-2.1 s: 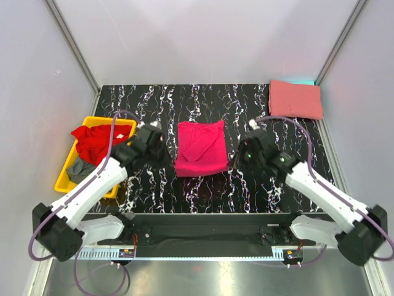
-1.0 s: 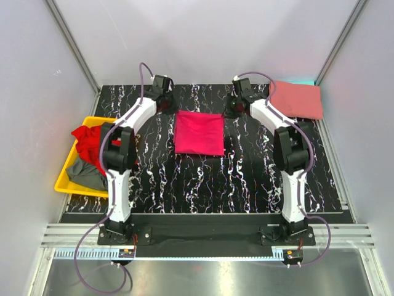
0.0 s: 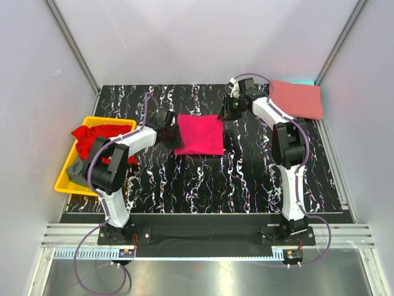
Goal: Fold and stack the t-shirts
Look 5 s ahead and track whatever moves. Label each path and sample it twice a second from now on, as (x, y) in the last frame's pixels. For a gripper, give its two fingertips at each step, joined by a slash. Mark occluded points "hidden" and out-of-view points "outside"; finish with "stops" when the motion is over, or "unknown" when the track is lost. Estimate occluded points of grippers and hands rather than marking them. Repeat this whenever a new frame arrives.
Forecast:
robot's left gripper: (180, 146)/(184, 145) (177, 145)/(183, 143) (170, 117)/(177, 115) (179, 111)/(179, 111) (176, 113)/(181, 111) (179, 112)/(184, 111) (180, 112)/(180, 112) (177, 113)/(180, 112) (169, 107)/(173, 105) (175, 139)/(179, 137) (169, 136)/(174, 135)
robot's right gripper: (219, 119)/(222, 120) (219, 121)/(224, 122) (217, 120)/(223, 121) (219, 120)/(222, 120) (222, 120)/(224, 120) (221, 118)/(224, 119) (222, 119)/(222, 119) (216, 116)/(224, 118) (215, 114)/(222, 117) (211, 117)/(218, 119) (210, 122)/(216, 125)

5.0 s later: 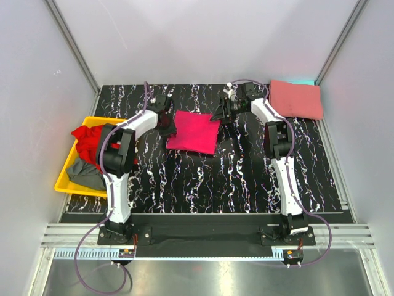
magenta t-shirt: (194, 132) (192, 133) (196, 134) (225, 119) (261, 116) (281, 110) (288, 104) (296, 97) (295, 100) (268, 96) (270, 100)
robot's left gripper: (170, 137)/(174, 135) (168, 136)/(172, 135) (163, 136)/(169, 134) (163, 131)/(170, 130) (168, 139)/(175, 139) (170, 140)/(177, 139) (172, 141)/(179, 140) stops
robot's right gripper: (210, 122)/(216, 125) (213, 127)/(214, 128) (219, 129)/(219, 129) (242, 109)/(242, 109) (279, 104)/(279, 104) (298, 98)/(298, 98) (302, 87)/(302, 87) (314, 80)/(314, 80) (307, 93)/(307, 93) (279, 81)/(279, 81) (280, 87)/(280, 87)

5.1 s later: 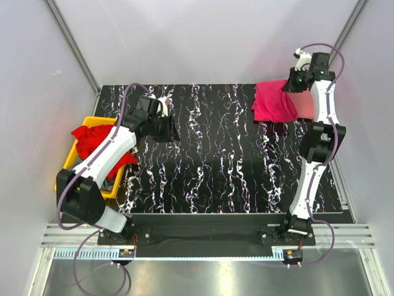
magenta t-shirt: (273, 102) (275, 101) (280, 98) (286, 95) (291, 92) (294, 93) stops
robot's left gripper: (174, 140)/(179, 140) (174, 142)/(180, 141) (174, 142)/(180, 141) (174, 142)/(180, 141) (174, 142)/(180, 141) (174, 142)/(180, 142) (174, 143)/(180, 143) (174, 143)/(180, 143) (175, 143)/(180, 143) (176, 131)/(181, 131) (160, 114)/(177, 116)
robot's right gripper: (284, 90)/(284, 90) (292, 87)/(292, 87) (296, 82)/(296, 82) (302, 79)/(302, 79) (304, 75)/(304, 75) (308, 81)/(308, 81) (313, 78)/(321, 78) (287, 90)/(290, 90) (274, 104)/(277, 104) (278, 89)/(296, 94) (275, 134)/(292, 145)

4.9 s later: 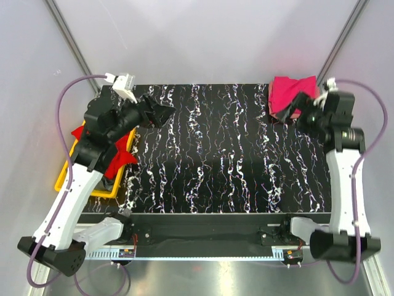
robot's left gripper: (160, 105)/(175, 108) (165, 127)/(181, 129) (166, 134)/(182, 137) (170, 138)/(185, 141) (173, 140)/(187, 142) (173, 140)/(187, 142) (173, 140)/(187, 143) (173, 140)/(187, 143) (174, 141)/(187, 143) (173, 136)/(188, 138) (171, 122)/(185, 125)
robot's right gripper: (277, 114)/(295, 124) (277, 128)/(295, 138) (306, 101)/(314, 107) (312, 96)/(320, 100) (316, 106)/(316, 106) (316, 106)/(316, 106) (316, 104)/(318, 106) (308, 93)/(308, 93) (279, 109)/(279, 109) (296, 95)/(297, 96) (311, 94)/(311, 94)

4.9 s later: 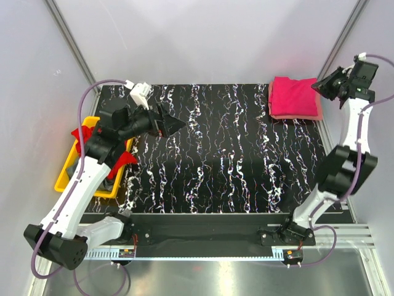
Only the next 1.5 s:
robot's left gripper: (171, 120)/(185, 123) (163, 121)/(180, 124) (143, 126)/(162, 130) (144, 132)/(162, 136)
robot's right gripper: (313, 87)/(313, 87) (288, 109)/(300, 123) (285, 137)/(302, 150) (284, 140)/(302, 152)

